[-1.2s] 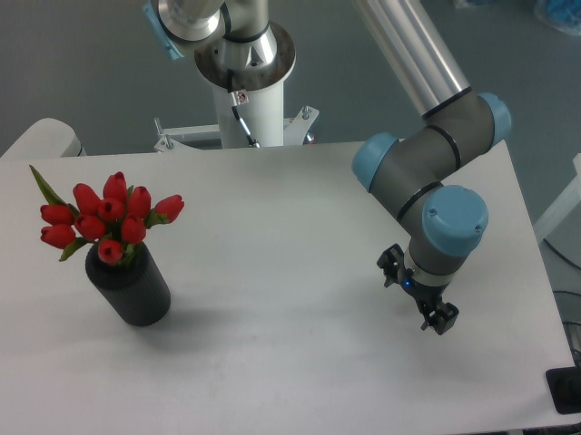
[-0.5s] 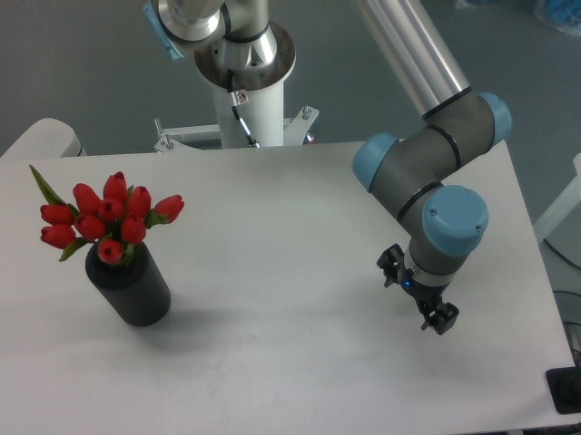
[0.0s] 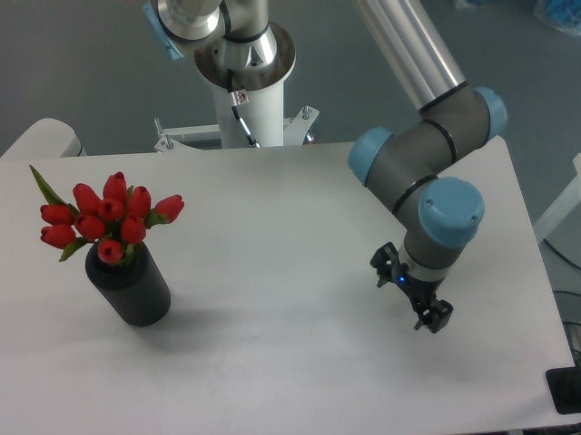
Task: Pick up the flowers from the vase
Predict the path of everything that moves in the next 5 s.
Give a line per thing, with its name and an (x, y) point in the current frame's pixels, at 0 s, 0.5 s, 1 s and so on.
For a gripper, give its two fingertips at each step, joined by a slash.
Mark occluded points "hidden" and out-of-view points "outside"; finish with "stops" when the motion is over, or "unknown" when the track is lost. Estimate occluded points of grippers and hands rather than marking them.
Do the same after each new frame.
red tulip bouquet: (106, 220) (106, 220) (106, 220) (106, 220) (105, 220) (103, 220) (97, 221) (85, 211) (69, 215) (70, 209) (76, 198)
black cylindrical vase: (129, 283) (129, 283) (129, 283) (129, 283) (129, 283) (129, 283) (129, 283) (127, 281) (126, 273) (128, 269) (129, 266)
gripper: (421, 321)/(386, 283) (348, 321)/(315, 281) (277, 306)/(243, 263) (229, 280)/(197, 235) (184, 271)/(156, 222) (155, 263)/(130, 213) (124, 259)/(104, 208) (118, 252)/(100, 203) (99, 235)/(95, 224) (96, 233)/(92, 224) (104, 226)/(99, 216)

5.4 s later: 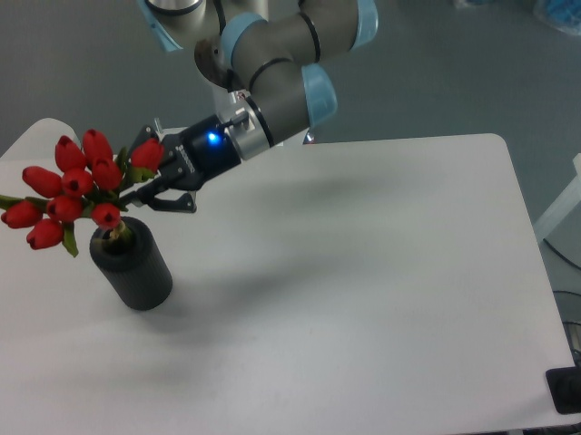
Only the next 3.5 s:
red tulip bouquet: (81, 190) (84, 168) (112, 168) (170, 197) (229, 225) (301, 293) (344, 324) (354, 331)
gripper: (116, 208)/(110, 197) (105, 187)/(99, 176) (115, 172)/(109, 160) (149, 186)/(148, 183) (232, 215)/(232, 215) (312, 276)/(312, 276) (364, 288)/(364, 288) (376, 284)/(376, 284)

